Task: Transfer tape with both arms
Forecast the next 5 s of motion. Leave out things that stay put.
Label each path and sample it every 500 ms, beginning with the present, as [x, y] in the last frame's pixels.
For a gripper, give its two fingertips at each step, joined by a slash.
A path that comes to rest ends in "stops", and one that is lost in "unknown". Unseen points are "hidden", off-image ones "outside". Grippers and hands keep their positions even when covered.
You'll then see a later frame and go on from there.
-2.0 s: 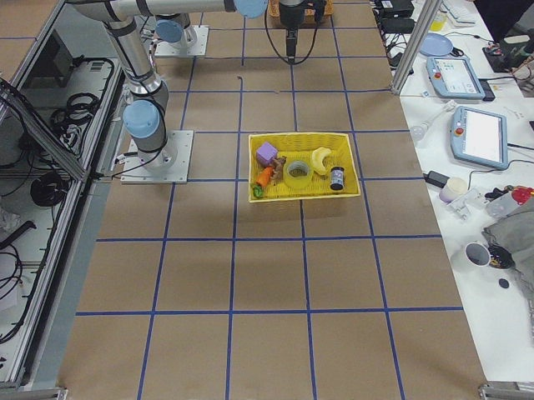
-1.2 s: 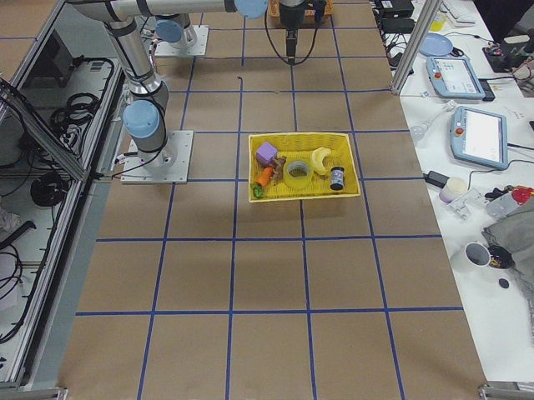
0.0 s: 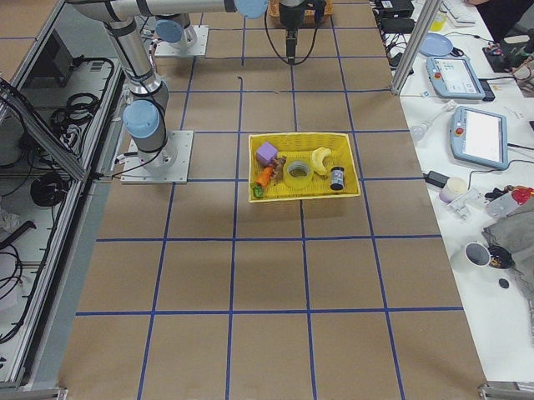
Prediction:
yellow tape roll: [298, 173] [298, 173] [298, 173] [298, 173] [298, 173] [298, 173] [301, 159] [308, 132] [314, 105] [306, 91] [299, 81]
robot's right gripper: [293, 46]/[291, 63] [293, 47]/[291, 63] [298, 61]/[297, 78] [307, 112]/[309, 132] [310, 153]/[313, 173] [302, 172]/[305, 188] [301, 180]/[302, 184] [309, 165]/[310, 170] [317, 115]/[317, 119] [305, 89]/[305, 93] [298, 85]/[298, 88]

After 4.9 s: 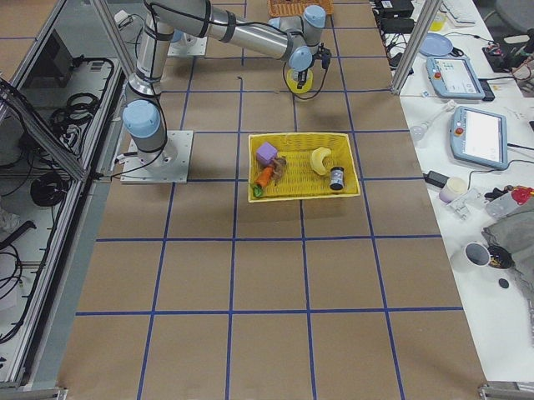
robot's left gripper: outside/[289, 2] outside/[289, 2] outside/[288, 3] [288, 1]/[290, 10] [290, 24]/[293, 33] [295, 45]/[297, 54] [293, 59]/[296, 69] [293, 68]/[295, 78] [295, 73]/[297, 82] [296, 78]/[297, 83] [297, 75]/[297, 77]
robot's right gripper: [299, 85]/[299, 88] [297, 87]/[297, 91] [304, 72]/[303, 85] [305, 55]/[304, 70] [292, 46]/[291, 62] [292, 43]/[292, 59] stops

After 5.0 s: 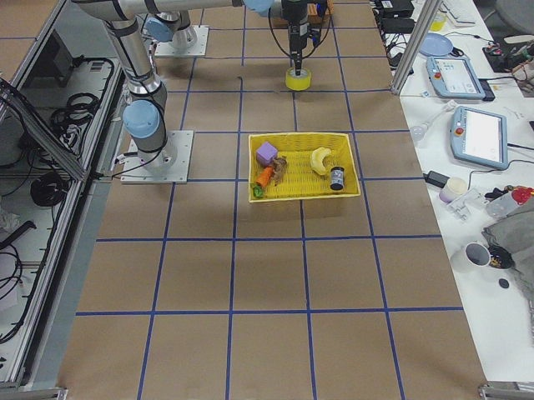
yellow tape roll: [298, 79] [301, 54] [304, 29] hidden hidden hidden hidden hidden hidden hidden hidden
robot's left gripper: [297, 74]/[298, 76] [300, 53]/[301, 56] [304, 27]/[304, 30] [302, 9]/[302, 11] outside outside outside/[296, 2] outside/[298, 1] outside/[307, 2] outside/[305, 2] outside

